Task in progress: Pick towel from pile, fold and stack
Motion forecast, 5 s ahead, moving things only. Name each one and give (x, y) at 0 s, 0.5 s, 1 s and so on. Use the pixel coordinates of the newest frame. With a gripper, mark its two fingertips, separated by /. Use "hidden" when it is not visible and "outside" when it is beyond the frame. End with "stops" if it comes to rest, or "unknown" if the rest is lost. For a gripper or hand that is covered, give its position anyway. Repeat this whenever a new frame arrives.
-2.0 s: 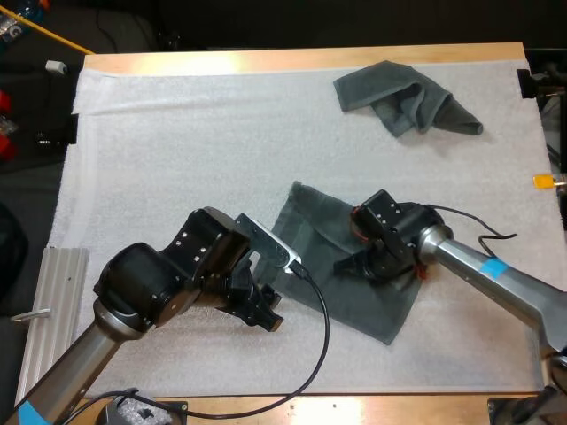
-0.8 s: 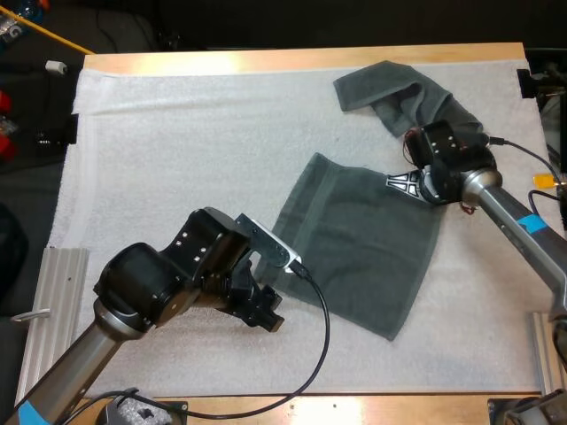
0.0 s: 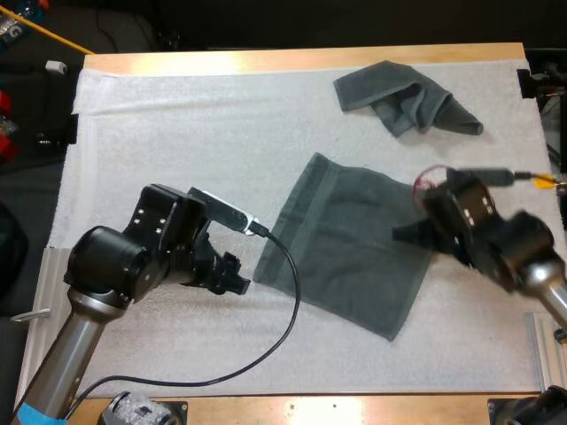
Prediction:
robot's left gripper: (213, 244)/(251, 256) (211, 246)/(249, 260) (219, 250)/(256, 264) (219, 251)/(256, 264) (219, 251)/(256, 264) (219, 251)/(256, 264) (224, 241)/(260, 255) (258, 254)/(289, 265) (267, 261)/(298, 270) (270, 267)/(300, 275) (281, 273)/(301, 278)
robot's right gripper: (441, 218)/(441, 218) (424, 306)/(424, 306) (405, 344)/(425, 339) (395, 330)/(419, 331) (381, 332)/(404, 334) (376, 327)/(397, 330) (387, 328)/(388, 328) (393, 329)/(394, 329) stops

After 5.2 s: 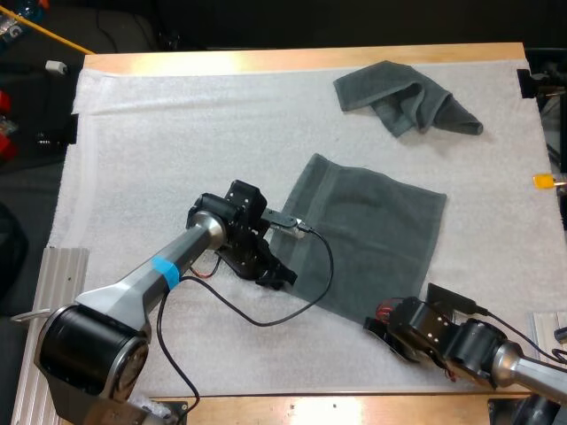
dark gray towel: (353, 243) (352, 249) (353, 269) (353, 282) (352, 269) (351, 262) (350, 260) stops
robot's left gripper: (286, 275)/(296, 277) (286, 266)/(287, 267) (298, 302)/(298, 302) (306, 284)/(307, 285) (305, 249)/(305, 249) (300, 231)/(301, 231) (291, 232)/(312, 234) (292, 219)/(319, 224) (266, 227)/(294, 237) (237, 271)/(263, 285) (232, 277)/(257, 292)
robot's right gripper: (393, 329)/(394, 329) (406, 308)/(408, 307) (409, 313)/(411, 312) (408, 332)/(410, 332) (416, 282)/(418, 282) (414, 266)/(415, 266) (405, 249)/(418, 251) (391, 229)/(419, 230) (423, 249)/(455, 241) (453, 284)/(487, 275) (460, 269)/(495, 262)

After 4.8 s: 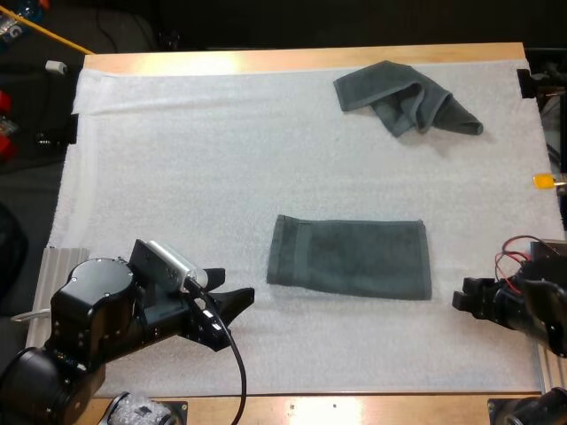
dark gray towel: (349, 258) (349, 258) (349, 258) (349, 258) (349, 258) (348, 258) (374, 260) (399, 262) (398, 263) (387, 262) (383, 261)
robot's left gripper: (232, 277)/(257, 292) (232, 277)/(257, 292) (231, 280)/(256, 295) (231, 280)/(256, 295) (231, 280)/(256, 295) (231, 280)/(256, 295) (231, 280)/(256, 295) (231, 280)/(256, 295) (227, 292)/(253, 305) stops
robot's right gripper: (466, 283)/(501, 275) (447, 241)/(480, 237) (442, 237)/(469, 238) (426, 249)/(450, 252) (417, 251)/(440, 254) (398, 253)/(420, 255) (454, 260)/(455, 260) (485, 240)/(486, 239) (390, 257)/(391, 257) (372, 240)/(373, 240) (347, 245)/(382, 241)

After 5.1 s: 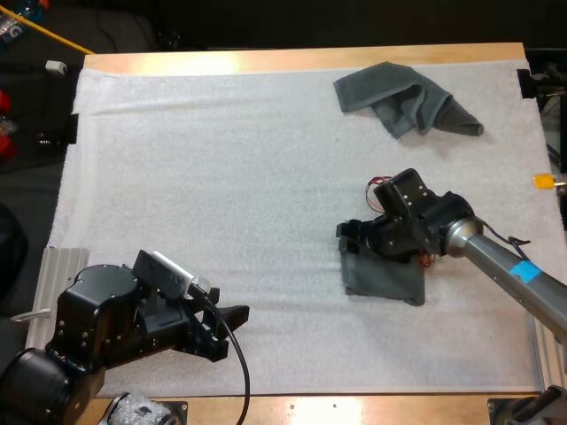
dark gray towel: (383, 261) (382, 263) (382, 263) (382, 263) (382, 263) (382, 263) (382, 263) (382, 263) (382, 263) (387, 263) (342, 255)
robot's left gripper: (226, 295)/(252, 308) (226, 295)/(252, 308) (226, 295)/(252, 309) (226, 295)/(252, 309) (225, 294)/(254, 310) (256, 251)/(290, 259) (306, 245)/(340, 249) (347, 263)/(381, 262) (360, 278)/(392, 270) (380, 285)/(411, 277) (383, 282)/(385, 282)
robot's right gripper: (344, 246)/(379, 242) (321, 274)/(355, 267) (344, 260)/(381, 248) (404, 274)/(447, 258) (450, 299)/(495, 282) stops

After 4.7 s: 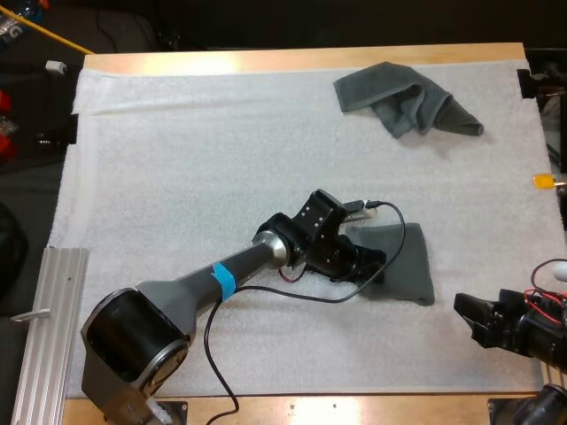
dark gray towel: (390, 263) (310, 250) (231, 240) (167, 246) (143, 250) (138, 253) stops
robot's left gripper: (388, 283)/(402, 279) (350, 265)/(352, 265) (219, 244)/(221, 244) (151, 245)/(154, 245) (130, 246)/(136, 246) (101, 234)/(139, 232) (119, 248)/(156, 243) (131, 265)/(165, 257) (117, 228)/(152, 219) (94, 193)/(134, 184) (93, 200)/(135, 190)
robot's right gripper: (453, 299)/(497, 282) (453, 299)/(497, 282) (453, 299)/(497, 282) (445, 308)/(487, 289) (445, 309)/(486, 290) (444, 310)/(486, 290) (442, 312)/(483, 292) (442, 312)/(483, 292) (442, 312)/(483, 292) (442, 312)/(483, 292) (417, 267)/(461, 246)

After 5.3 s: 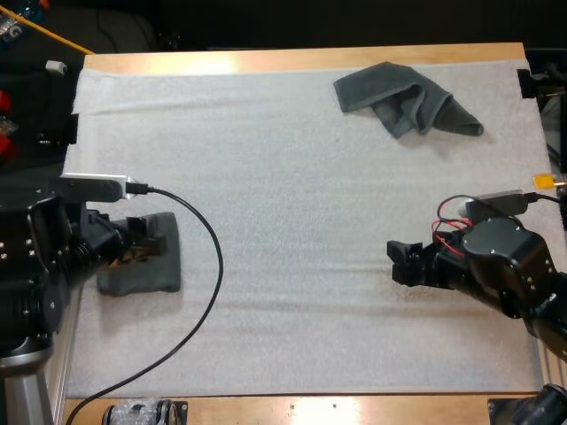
robot's left gripper: (116, 209)/(158, 205) (118, 224)/(161, 221) (118, 230)/(161, 228) (105, 264)/(154, 272) (78, 350)/(131, 362) (64, 415)/outside (70, 417)/outside (96, 385)/(145, 399) (113, 319)/(160, 332) (134, 292)/(177, 304) (143, 293)/(184, 303)
robot's right gripper: (392, 244)/(434, 223) (468, 211)/(518, 201) (533, 223)/outside (552, 257)/outside outside outside outside outside outside (539, 297)/outside (526, 294)/outside

